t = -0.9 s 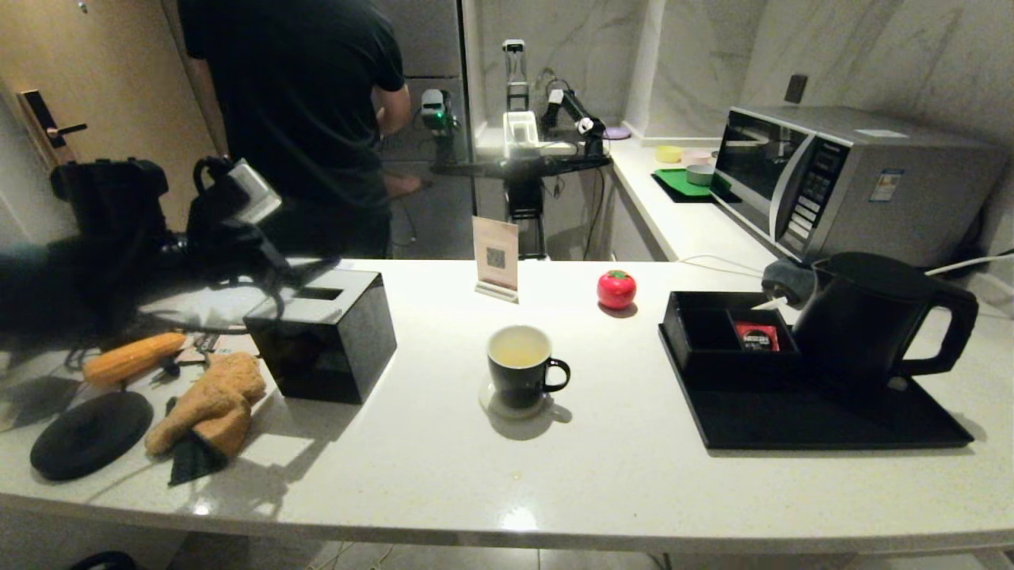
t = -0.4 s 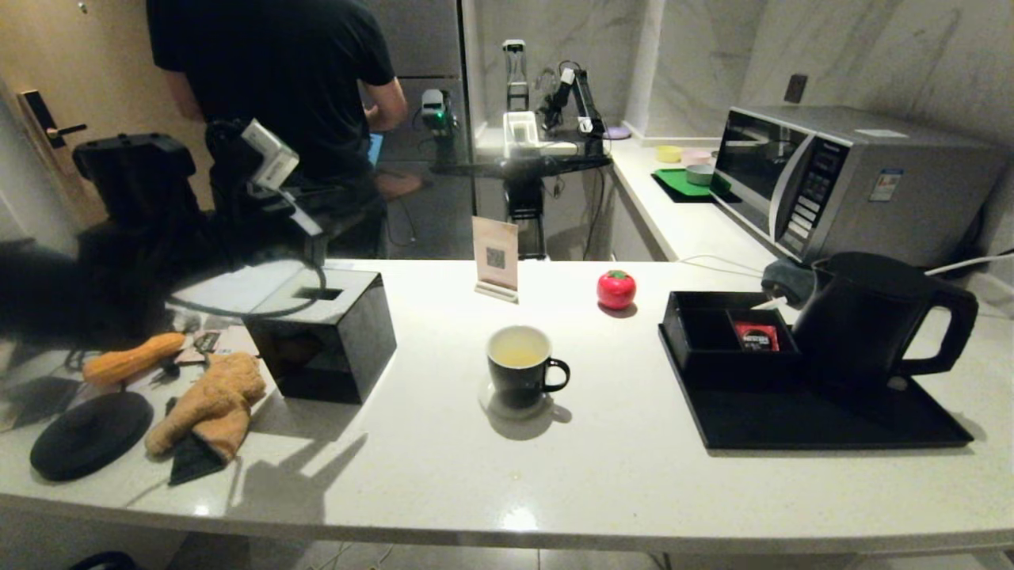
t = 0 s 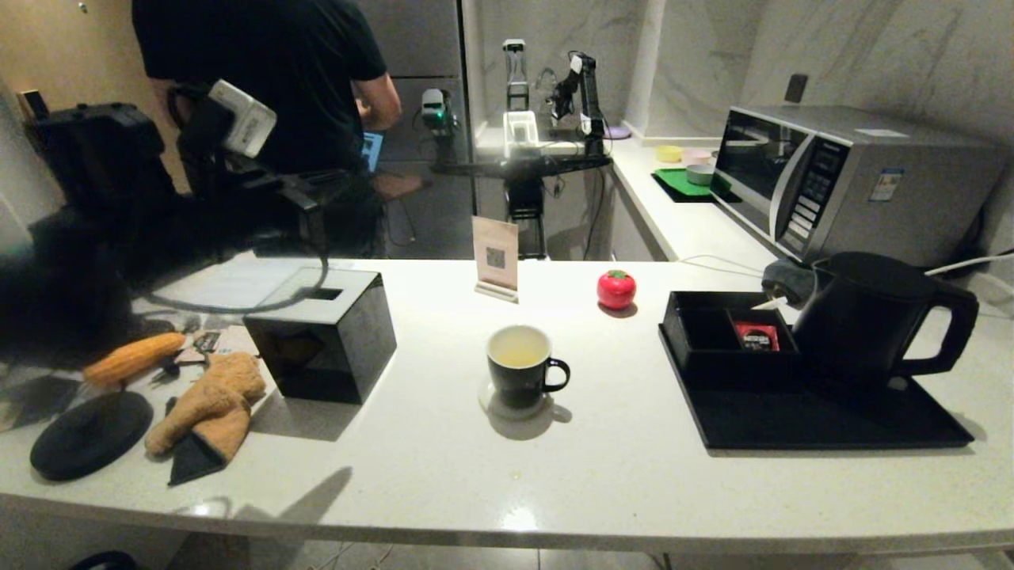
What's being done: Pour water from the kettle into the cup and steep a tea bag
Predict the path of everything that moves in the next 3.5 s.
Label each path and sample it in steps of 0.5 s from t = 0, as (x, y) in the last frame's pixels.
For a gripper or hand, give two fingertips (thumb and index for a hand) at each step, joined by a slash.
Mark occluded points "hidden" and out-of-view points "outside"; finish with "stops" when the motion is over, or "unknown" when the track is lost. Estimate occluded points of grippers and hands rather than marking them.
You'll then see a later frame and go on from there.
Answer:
hand on the right: (360, 104)/(355, 116) (360, 118)/(355, 127) (369, 127)/(363, 138) (379, 125)/(376, 137) (388, 123)/(390, 137) (395, 123)/(400, 137) stops
robot's left gripper: (348, 178)/(349, 179) (259, 228)/(261, 229) (150, 449)/(153, 449) outside outside stops

